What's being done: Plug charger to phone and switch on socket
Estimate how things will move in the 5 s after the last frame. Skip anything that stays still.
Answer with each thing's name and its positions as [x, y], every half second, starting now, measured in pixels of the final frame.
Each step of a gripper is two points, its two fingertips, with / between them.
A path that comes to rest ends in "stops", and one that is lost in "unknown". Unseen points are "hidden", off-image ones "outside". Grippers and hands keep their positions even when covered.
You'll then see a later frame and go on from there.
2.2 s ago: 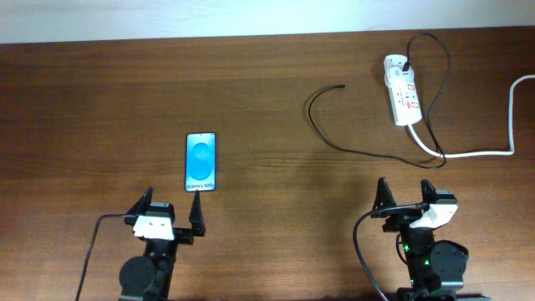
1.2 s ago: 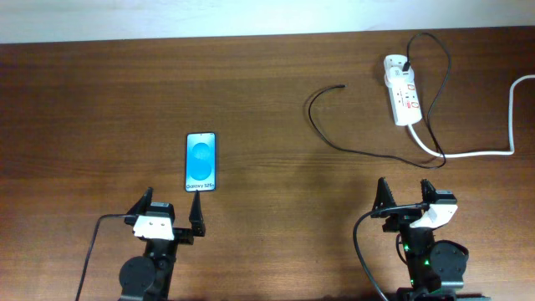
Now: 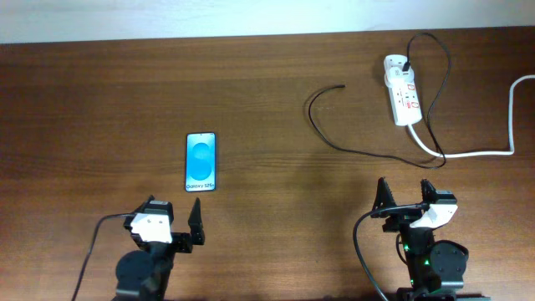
blue-screen smartphone: [201, 161] [201, 161] [201, 161] [201, 161] [201, 161] [200, 161] [199, 161] [198, 161] [197, 159] [197, 149] [180, 160]
robot's left gripper: [154, 197]/[197, 200] [146, 178]/[193, 180] [153, 134]/[199, 136] [173, 154]/[211, 155] [180, 158]/[216, 159] [183, 164]/[218, 165] [182, 165]/[218, 162] [183, 161]/[219, 160] [187, 160]/[214, 159] [188, 151]/[216, 150] [175, 137]/[208, 136]

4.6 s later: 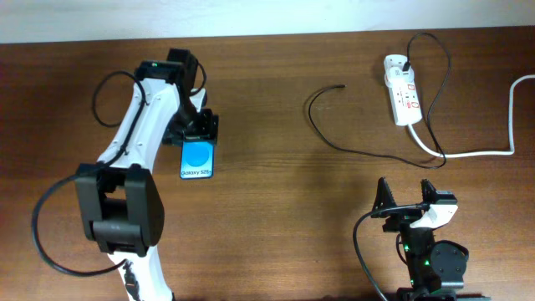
blue-screen smartphone: [197, 147] [175, 163] [164, 177] [210, 192] [236, 191] [236, 191] [235, 190] [236, 183] [237, 176] [237, 169] [241, 166]
robot's left gripper: [186, 145]/[215, 144] [167, 138]/[202, 137] [142, 173]/[184, 174] [193, 194]/[220, 176] [225, 196]/[247, 174] [227, 196]/[249, 175] [228, 197]/[249, 175] [226, 184]/[248, 165] [227, 180]/[247, 161] [228, 175]/[247, 152] [231, 175]/[250, 152]
robot's right gripper: [382, 179]/[423, 180] [382, 179]/[423, 180] [382, 179]/[423, 180] [382, 179]/[423, 180] [382, 179]/[423, 180] [382, 179]/[423, 180] [362, 188]/[397, 180] [337, 217]/[342, 212] [337, 200]/[349, 204] [265, 195]/[290, 181] [234, 174]/[253, 168]

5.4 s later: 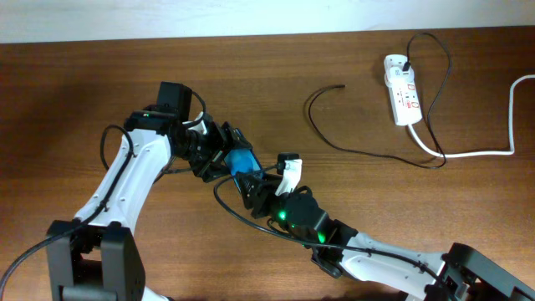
blue-screen smartphone: [243, 165] [243, 165] [241, 166] [238, 172] [240, 176] [245, 173] [246, 170] [238, 167] [233, 159] [235, 155] [239, 143]
robot's left gripper: [232, 170]/[251, 148] [231, 170]/[250, 148] [230, 170]/[249, 147] [228, 175]/[253, 146] [221, 185]/[251, 163] [176, 150]/[212, 134] [157, 220]/[191, 194] [187, 208]/[200, 168] [227, 179]/[237, 138] [234, 155]/[237, 134] [238, 143]/[239, 138]
robot's right gripper: [237, 174]/[249, 172] [245, 175]/[249, 175] [248, 175]/[248, 175] [244, 175]/[245, 175] [243, 194]/[244, 194] [265, 174]/[266, 174] [258, 168]/[258, 168] [255, 170]/[255, 171] [247, 166]/[247, 167] [248, 162]/[248, 163] [252, 153]/[252, 154]

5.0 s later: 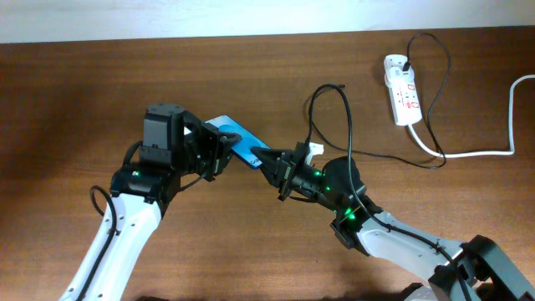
blue-screen smartphone: [239, 142] [240, 140] [230, 152] [218, 172] [221, 174] [221, 174] [216, 173] [211, 172] [212, 171] [207, 141] [203, 111]
black charger cable: [393, 115] [393, 115] [393, 115] [393, 115] [393, 115] [393, 115] [397, 115] [403, 116] [415, 124] [404, 127] [392, 131]
robot's left gripper: [238, 142]/[239, 138] [240, 138]/[240, 137] [221, 153]/[221, 153] [216, 171]/[217, 171] [221, 172]/[221, 171] [220, 172]/[220, 171] [219, 173]/[220, 172] [211, 170]/[211, 170] [211, 170]/[211, 170] [219, 114]/[219, 114] [219, 104]/[219, 103]
robot's right gripper: [252, 153]/[252, 154] [254, 147]/[252, 154] [250, 154]/[254, 184] [285, 162]/[311, 177] [320, 83]/[355, 100] [321, 77]/[335, 97] [328, 78]/[334, 89] [332, 96]/[333, 96] [341, 129]/[341, 129] [306, 173]/[306, 173] [287, 148]/[287, 148]

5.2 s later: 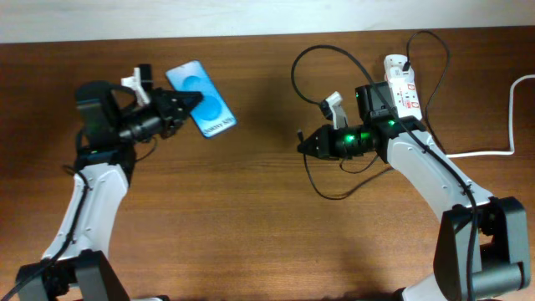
blue-screen smartphone: [201, 100] [198, 124] [200, 126] [203, 117] [200, 111] [205, 107] [209, 106] [208, 106] [208, 107] [211, 106] [217, 120]
black charger cable: [388, 132] [382, 138] [362, 143] [348, 143] [349, 139] [350, 135] [349, 133] [348, 133] [346, 134] [346, 135] [346, 138]
robot's left gripper: [200, 97]/[200, 97] [198, 119]/[198, 119] [201, 122]/[201, 122] [203, 116]/[203, 116] [200, 110]/[200, 110] [210, 104]/[210, 104] [209, 104]/[209, 103] [208, 103]/[208, 103] [209, 104]/[209, 104] [210, 105]/[210, 105] [219, 119]/[220, 119]
robot's right gripper: [301, 148]/[301, 148] [273, 199]/[273, 199] [251, 195]/[251, 195] [233, 191]/[233, 191] [242, 177]/[242, 177] [238, 170]/[238, 170] [236, 160]/[236, 160] [233, 160]/[233, 160] [231, 161]/[231, 161] [228, 164]/[228, 164] [232, 173]/[232, 172]

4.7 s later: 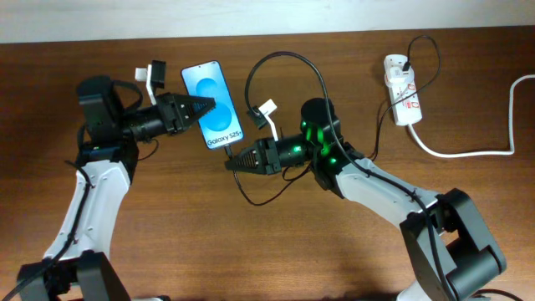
blue-screen smartphone: [212, 105] [219, 124] [222, 123] [220, 119] [223, 116] [224, 113] [224, 113] [226, 114] [232, 112] [231, 90] [250, 126]
black charger cable: [345, 135] [346, 140] [345, 139] [345, 138] [346, 137] [346, 136] [345, 134] [345, 131] [346, 128] [353, 127] [362, 136]
robot's left gripper: [214, 104]/[214, 104] [221, 127]/[221, 127] [225, 124]/[226, 124] [226, 122]/[226, 122] [228, 120]/[228, 120] [232, 120]/[232, 120] [221, 117]/[221, 117] [234, 119]/[234, 120] [234, 115]/[234, 116] [226, 82]/[226, 82] [257, 124]/[257, 123]
robot's right gripper: [228, 164]/[228, 163] [232, 177]/[232, 177] [231, 172]/[231, 172] [232, 168]/[232, 169] [234, 166]/[234, 166] [238, 166]/[238, 166] [251, 104]/[254, 105] [263, 118]/[273, 117] [281, 119]/[302, 119] [331, 103]/[357, 106] [357, 117]/[393, 118]

